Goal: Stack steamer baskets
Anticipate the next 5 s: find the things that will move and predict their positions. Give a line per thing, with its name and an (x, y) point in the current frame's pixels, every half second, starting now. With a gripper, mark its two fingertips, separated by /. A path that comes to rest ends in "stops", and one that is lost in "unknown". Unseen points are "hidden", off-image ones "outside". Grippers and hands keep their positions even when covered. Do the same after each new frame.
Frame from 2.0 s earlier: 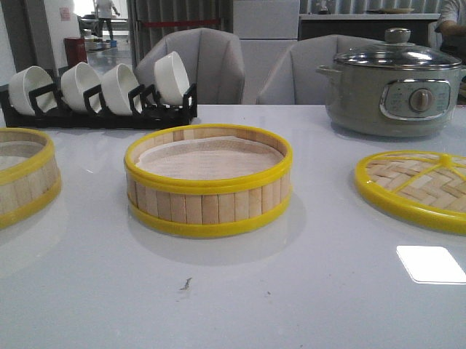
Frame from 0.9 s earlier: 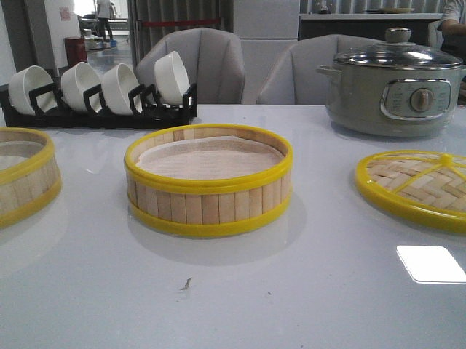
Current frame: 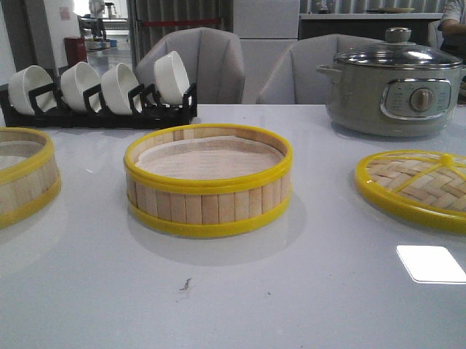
bamboo steamer basket with yellow rims: (0, 177) (0, 177) (0, 177) (2, 173) (49, 110) (122, 124) (194, 138) (207, 140) stops
left gripper: outside (0, 126)/(35, 131) (13, 170)/(62, 176) (35, 171)/(51, 177) (114, 91)/(129, 94) (189, 116)/(205, 120) (264, 140)/(280, 145) (274, 144)/(298, 150) (265, 122)/(313, 132) (269, 58)/(310, 68) outside

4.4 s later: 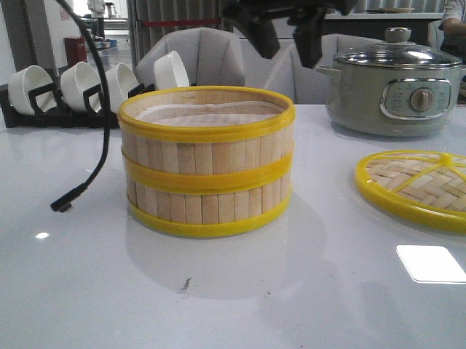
right gripper: outside outside outside outside outside outside outside outside outside (431, 151)/(465, 148) (427, 161)/(463, 157)

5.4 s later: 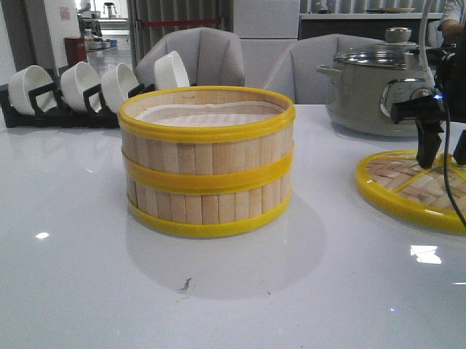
woven steamer lid with yellow rim: (441, 189) (441, 189) (424, 134) (307, 50) (214, 69) (203, 102) (205, 104) stops
right gripper: (424, 168)/(460, 164) (433, 164)/(456, 162) (416, 106)/(440, 104) outside (191, 49)/(214, 47) (192, 71)/(214, 67) (194, 73)/(215, 70) (195, 76)/(218, 72) outside outside outside

